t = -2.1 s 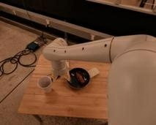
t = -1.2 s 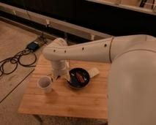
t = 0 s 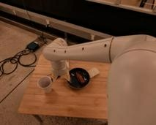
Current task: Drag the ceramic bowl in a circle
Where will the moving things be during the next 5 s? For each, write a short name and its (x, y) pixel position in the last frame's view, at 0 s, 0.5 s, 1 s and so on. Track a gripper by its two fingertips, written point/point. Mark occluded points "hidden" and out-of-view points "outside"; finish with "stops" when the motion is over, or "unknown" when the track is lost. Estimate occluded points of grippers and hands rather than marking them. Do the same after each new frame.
black ceramic bowl: (78, 78) (78, 78) (78, 78) (78, 78) (78, 78) (78, 78) (78, 78) (79, 79) (80, 80) (82, 83) (79, 89)
brown wrapped snack bar: (80, 78) (80, 78) (80, 78) (80, 78) (80, 78) (80, 78) (80, 78) (81, 78) (82, 80) (81, 84) (75, 91)
robot's right gripper: (54, 83)/(70, 81) (55, 82)/(70, 81) (69, 77)/(82, 75) (79, 74)/(91, 73) (84, 74)/(96, 74) (84, 78)/(96, 78) (84, 80)/(95, 80) (88, 81)/(91, 81) (89, 82)/(91, 82) (93, 83)/(96, 83) (91, 88)/(93, 88)

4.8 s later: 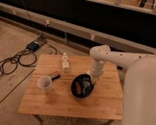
black ceramic bowl: (82, 86) (74, 92) (73, 87) (76, 81) (83, 82) (83, 89) (74, 94) (68, 88) (74, 83) (82, 80) (80, 84)
brown wrapped snack bar: (78, 88) (70, 96) (68, 89) (72, 84) (79, 85) (79, 91) (70, 97) (65, 91) (70, 85) (77, 82) (76, 85)
robot's right gripper: (93, 85)/(95, 85) (84, 90)/(87, 90) (80, 85)/(83, 85) (85, 80)/(87, 79) (93, 81)/(95, 81) (93, 86)/(95, 85) (84, 89)/(86, 88) (78, 84)/(80, 83) (84, 78)/(86, 78) (91, 80)/(94, 79) (91, 85)/(93, 84)

